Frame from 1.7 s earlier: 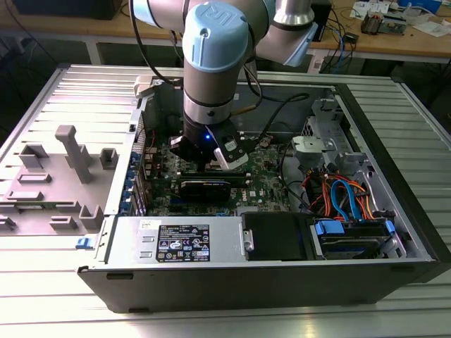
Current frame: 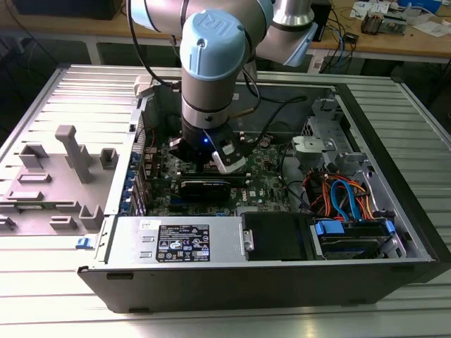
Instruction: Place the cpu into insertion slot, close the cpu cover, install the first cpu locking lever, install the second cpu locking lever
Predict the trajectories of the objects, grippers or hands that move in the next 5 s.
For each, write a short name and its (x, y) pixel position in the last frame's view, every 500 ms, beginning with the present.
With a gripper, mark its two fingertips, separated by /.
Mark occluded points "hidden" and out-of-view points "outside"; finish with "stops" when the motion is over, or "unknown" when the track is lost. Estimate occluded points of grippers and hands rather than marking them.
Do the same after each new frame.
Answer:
gripper: (200, 168)/(200, 168) (199, 168)/(199, 168) (199, 167)/(199, 167) (199, 166)/(199, 166) (199, 166)/(199, 166) (199, 166)/(199, 166) (199, 166)/(199, 166) (199, 164)/(199, 164) (199, 159)/(199, 159) (199, 155)/(199, 155) (199, 150)/(198, 150)

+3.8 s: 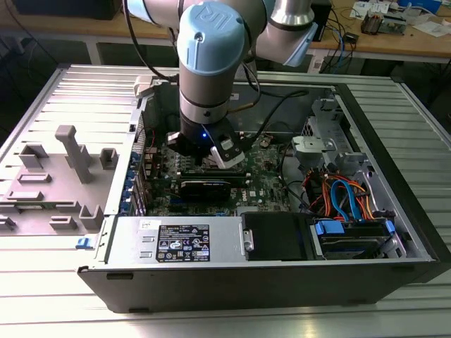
gripper: (199, 161)/(199, 161) (199, 157)/(199, 157) (199, 152)/(198, 152) (199, 150)/(198, 150) (199, 150)/(198, 150) (199, 149)/(198, 149) (198, 147)/(198, 147) (198, 145)/(198, 145) (203, 148)/(203, 148) (211, 152)/(210, 152) (212, 156)/(212, 156)

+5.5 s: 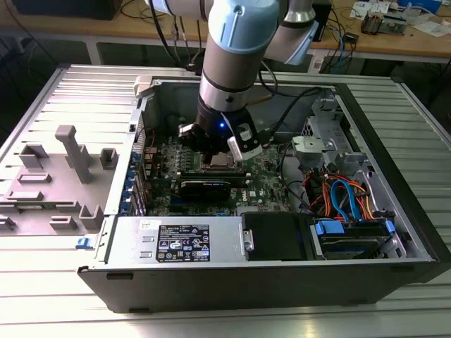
gripper: (208, 160)/(207, 160) (205, 161)/(205, 161) (203, 162)/(203, 162) (203, 162)/(203, 162) (203, 164)/(203, 164) (203, 166)/(203, 166) (205, 166)/(205, 166) (205, 168)/(205, 168) (202, 168)/(202, 168) stops

